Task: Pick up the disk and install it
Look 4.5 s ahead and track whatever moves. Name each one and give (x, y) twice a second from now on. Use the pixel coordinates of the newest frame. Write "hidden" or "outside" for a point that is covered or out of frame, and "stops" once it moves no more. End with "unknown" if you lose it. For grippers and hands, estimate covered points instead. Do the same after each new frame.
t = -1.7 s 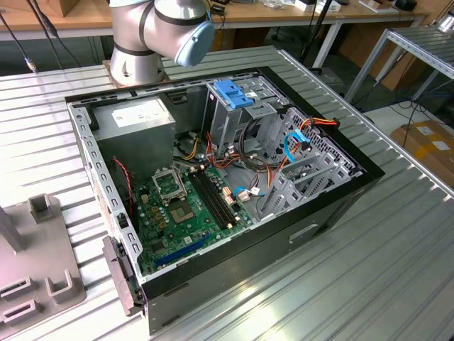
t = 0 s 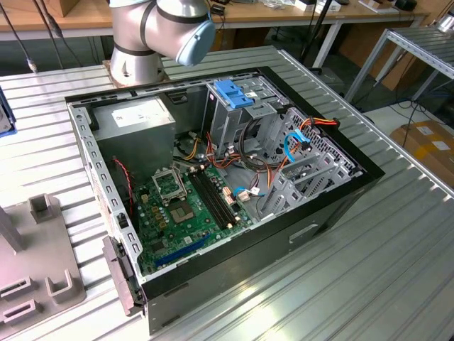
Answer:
hard disk in blue caddy: (4, 115) (5, 112) (6, 109) (7, 108) (8, 101) (11, 92) (15, 79) (20, 73) (26, 69) (31, 68)

